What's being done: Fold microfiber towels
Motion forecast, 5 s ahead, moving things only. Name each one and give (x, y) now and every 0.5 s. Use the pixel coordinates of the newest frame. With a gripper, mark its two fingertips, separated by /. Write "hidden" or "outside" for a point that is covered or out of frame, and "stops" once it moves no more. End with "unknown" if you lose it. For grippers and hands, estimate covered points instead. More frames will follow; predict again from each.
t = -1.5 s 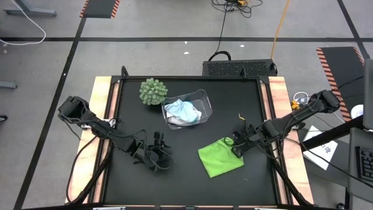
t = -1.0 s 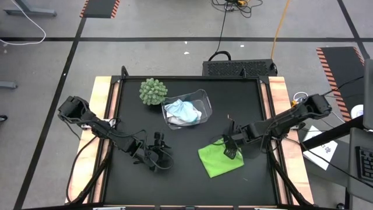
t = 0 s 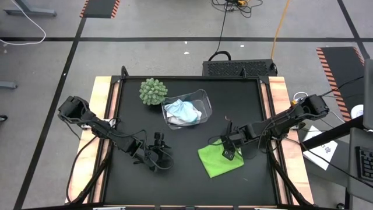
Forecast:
left gripper: (171, 147)/(168, 156) (171, 147)/(168, 156) (171, 148)/(167, 156) (174, 153)/(170, 161) (177, 159)/(173, 168) (187, 158)/(182, 166) (202, 151)/(197, 160) (209, 153)/(204, 162) (210, 153)/(205, 162) (212, 153)/(208, 160) (210, 159)/(207, 164)
right gripper: (224, 147)/(226, 149) (227, 145)/(228, 147) (230, 143)/(231, 145) (230, 142)/(232, 145) (231, 142)/(232, 145) (231, 143)/(232, 145) (231, 143)/(232, 145) (231, 143)/(233, 145) (231, 143)/(233, 145) (231, 143)/(232, 145) (227, 145)/(227, 147)

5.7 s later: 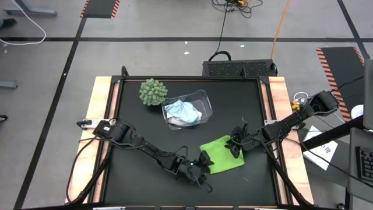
green microfiber towel: (222, 155) (221, 155) (222, 154) (223, 154) (224, 155) (227, 157) (230, 160) (234, 164) (233, 165) (230, 166) (227, 166)
left gripper: (214, 163)/(210, 170) (217, 163)/(215, 167) (221, 161)/(220, 164) (226, 158)/(225, 160) (230, 157)/(229, 158) (232, 158)/(232, 159) (235, 158)/(234, 160) (238, 162)/(238, 164) (237, 161)/(236, 164) (228, 160)/(225, 165) (218, 159)/(213, 167)
right gripper: (224, 145)/(225, 147) (222, 147)/(223, 148) (221, 147)/(222, 149) (220, 146)/(221, 148) (221, 147)/(222, 150) (224, 151)/(224, 153) (227, 154)/(227, 156) (232, 160)/(232, 162) (230, 161)/(230, 164) (227, 159)/(226, 164) (223, 156)/(221, 163)

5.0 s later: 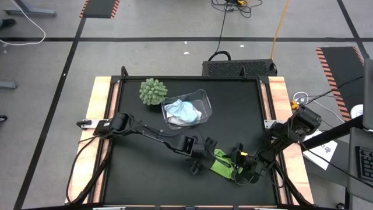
green microfiber towel: (227, 166) (226, 169) (225, 170) stops
right gripper: (223, 156)/(221, 163) (225, 160)/(225, 167) (226, 163)/(227, 170) (223, 162)/(223, 169) (221, 168)/(221, 175) (220, 178)/(221, 185) (221, 177)/(221, 184) (222, 174)/(223, 181) (225, 176)/(226, 183) (225, 176)/(226, 183) (224, 173)/(225, 179)

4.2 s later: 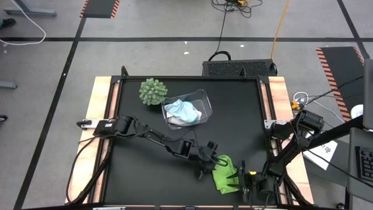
green microfiber towel: (226, 174) (225, 173) (225, 173) (224, 173) (224, 173) (224, 173) (224, 172) (223, 171) (223, 171) (221, 169) (214, 159)
left gripper: (219, 163)/(214, 171) (217, 162)/(213, 171) (215, 162)/(212, 171) (213, 164)/(210, 173) (213, 165)/(210, 174) (214, 164)/(210, 174) (214, 164)/(211, 174) (215, 164)/(211, 173) (216, 163)/(212, 173) (213, 162)/(209, 172) (199, 163)/(195, 174)
right gripper: (226, 178)/(227, 185) (225, 175)/(226, 181) (224, 171)/(224, 178) (227, 172)/(227, 177) (234, 174)/(233, 178) (235, 175)/(234, 178) (228, 172)/(228, 175) (224, 170)/(224, 173) (223, 169)/(223, 172) (221, 168)/(221, 170) (214, 159)/(215, 161)

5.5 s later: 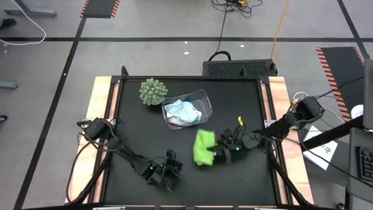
green microfiber towel: (205, 148) (202, 107) (189, 104) (181, 102) (181, 105) (180, 107) (185, 109) (193, 111) (196, 112) (192, 109) (188, 107)
clear plastic bin with cloths: (186, 110) (186, 110) (186, 110) (186, 110) (186, 110) (186, 110) (189, 111) (193, 113) (195, 114) stops
right gripper: (207, 148)/(207, 150) (203, 110)/(203, 111) (189, 105)/(189, 107) (181, 103)/(181, 105) (181, 106)/(181, 108) (180, 108)/(180, 110) (183, 110)/(184, 113) (189, 113)/(190, 115) (192, 114)/(193, 116) (190, 110)/(190, 112) (188, 107)/(188, 109)

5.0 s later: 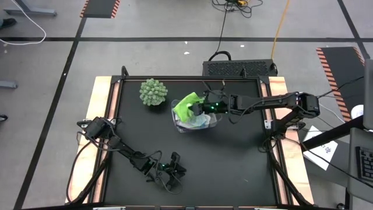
left gripper: (186, 170)/(181, 178) (186, 170)/(180, 178) (181, 162)/(176, 170) (172, 150)/(169, 156) (164, 140)/(164, 145) (163, 138)/(163, 143) (153, 132)/(153, 138) (145, 125)/(146, 130) (148, 120)/(148, 125) (149, 122)/(148, 127) (148, 125)/(147, 130)
right gripper: (188, 107)/(188, 109) (190, 103)/(192, 108) (197, 106)/(199, 113) (208, 113)/(209, 121) (218, 120)/(218, 128) (225, 124)/(226, 130) (230, 127)/(231, 132) (230, 128)/(231, 133) stops

